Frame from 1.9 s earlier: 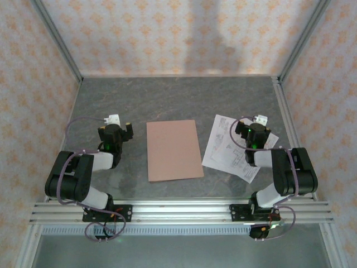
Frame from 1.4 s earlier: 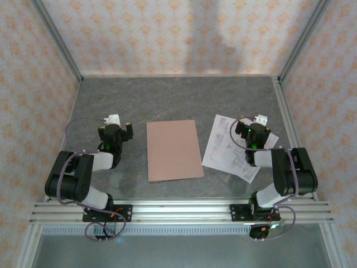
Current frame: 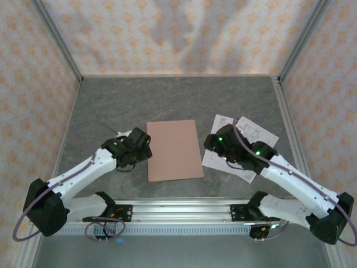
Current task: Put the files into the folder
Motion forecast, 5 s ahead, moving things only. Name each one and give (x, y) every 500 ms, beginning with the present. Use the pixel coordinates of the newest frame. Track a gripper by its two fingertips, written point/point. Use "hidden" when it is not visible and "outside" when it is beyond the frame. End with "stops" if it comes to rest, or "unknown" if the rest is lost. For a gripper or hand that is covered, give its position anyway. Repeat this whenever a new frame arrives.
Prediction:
robot's left gripper: (129, 158)/(146, 152) (151, 181)/(169, 174) (168, 184)/(182, 172) (168, 183)/(180, 171) (168, 183)/(180, 172) (168, 180)/(178, 171) (168, 176)/(176, 168) (165, 178)/(174, 169) (159, 178)/(166, 167) (160, 177)/(166, 168) (161, 175)/(167, 167)
robot's right gripper: (209, 141)/(224, 149) (198, 150)/(205, 154) (198, 150)/(199, 151) stops

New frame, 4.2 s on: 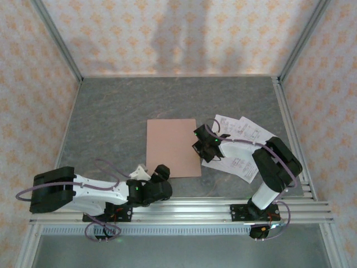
pink-brown folder: (172, 149) (173, 148) (173, 148) (173, 148) (173, 146) (173, 145) (173, 144) (173, 143) (173, 143) (176, 144) (180, 145)
robot's left gripper: (158, 179)/(165, 168) (160, 175)/(165, 167) (160, 177)/(167, 167) (158, 176)/(165, 166) (159, 173)/(165, 165) (162, 170)/(166, 163) (165, 168)/(169, 161) (169, 166)/(171, 161) (173, 166)/(173, 166) (175, 167)/(175, 167) (177, 166)/(177, 166)
robot's right gripper: (199, 152)/(199, 152) (199, 152)/(199, 152) (199, 152)/(199, 152) (199, 152)/(199, 152) (199, 152)/(199, 152) (198, 151)/(199, 152) (198, 151)/(198, 151) (198, 151)/(198, 151) (198, 150)/(198, 151) (200, 150)/(204, 156) (199, 148)/(206, 156)

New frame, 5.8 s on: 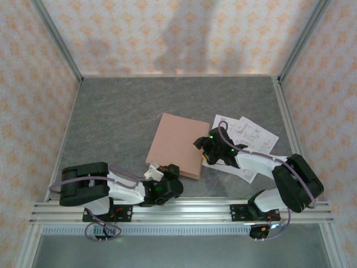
pink-brown folder: (180, 145) (180, 145) (178, 143) (175, 141) (174, 139) (174, 139) (173, 139) (172, 139) (171, 138) (166, 139) (159, 141)
robot's left gripper: (176, 165)/(177, 165) (177, 165)/(177, 165) (172, 168)/(174, 163) (149, 155)/(161, 146) (167, 141)/(184, 149) (172, 138)/(185, 149) (171, 132)/(182, 141) (178, 138)/(178, 138) (172, 139)/(172, 139) (152, 140)/(153, 140) (133, 144)/(133, 144)
robot's right gripper: (195, 145)/(202, 155) (195, 147)/(201, 155) (196, 148)/(197, 148) (192, 132)/(192, 132) (187, 124)/(188, 124) (188, 125)/(188, 126) (188, 126)/(188, 126) (186, 125)/(186, 125) (184, 115)/(193, 126) (198, 127)/(204, 134) (173, 139)/(176, 141)

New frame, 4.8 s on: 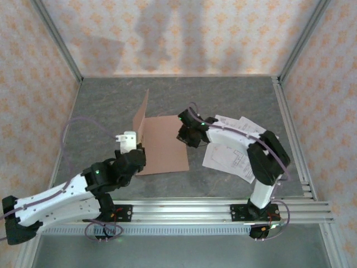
pink-brown folder: (160, 141) (158, 141) (154, 139) (152, 141) (152, 142) (153, 140) (153, 141) (152, 139) (151, 138) (152, 136) (155, 137)
robot's left gripper: (138, 142)/(138, 142) (136, 144)/(136, 144) (118, 143)/(118, 143) (97, 168)/(105, 159) (103, 175)/(108, 165) (97, 149)/(101, 136) (146, 152)/(154, 146) (180, 149)/(188, 146) (177, 143)/(185, 141) (182, 137)/(189, 136) (185, 138)/(192, 137)
robot's right gripper: (181, 138)/(185, 140) (172, 143)/(175, 145) (183, 139)/(187, 141) (189, 139)/(192, 141) (189, 140)/(192, 142) (190, 142)/(192, 143) (187, 127)/(195, 132) (237, 149)/(243, 156) (241, 157)/(247, 164) (240, 157)/(247, 164) (237, 155)/(244, 161)

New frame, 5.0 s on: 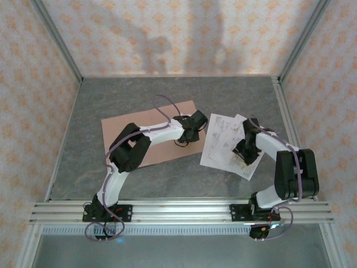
pink-brown folder: (155, 137) (162, 140) stops
white sheet with technical drawings: (243, 146) (236, 143) (233, 142) (233, 142) stops
white sheet with technical drawings: (227, 144) (221, 142) stops
robot's left gripper: (185, 138)/(191, 137) (193, 142)/(200, 142) (174, 137)/(182, 137) (196, 142)/(205, 142) (206, 142)/(216, 144) (205, 144)/(215, 146) (206, 143)/(216, 146) (211, 140)/(221, 141) (210, 143)/(220, 144) (212, 140)/(223, 140) (214, 142)/(222, 142)
robot's right gripper: (237, 155)/(244, 161) (232, 153)/(239, 158) (225, 153)/(233, 156) (235, 141)/(246, 148) (239, 151)/(248, 159) stops

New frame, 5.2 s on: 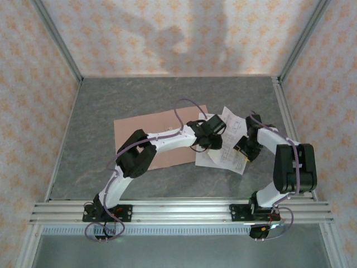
white sheet with technical drawings: (231, 140) (225, 133) (218, 125) (210, 120) (206, 120) (204, 121) (204, 123) (199, 127) (181, 131) (168, 118) (165, 110)
robot's left gripper: (214, 144)/(218, 145) (211, 140)/(211, 140) (208, 125)/(208, 125) (198, 114)/(198, 114) (196, 118)/(196, 118) (195, 119)/(195, 119) (194, 123)/(194, 123) (187, 130)/(189, 124) (133, 157)/(139, 150) (124, 171)/(126, 168) (121, 171)/(123, 169)
robot's right gripper: (238, 151)/(247, 158) (240, 141)/(250, 151) (232, 131)/(237, 143) (232, 128)/(235, 142) (222, 125)/(223, 138) (219, 123)/(218, 133) (217, 125)/(216, 129) (218, 127)/(218, 128) (188, 115)/(188, 115) (173, 98)/(173, 98) (171, 102)/(171, 102)

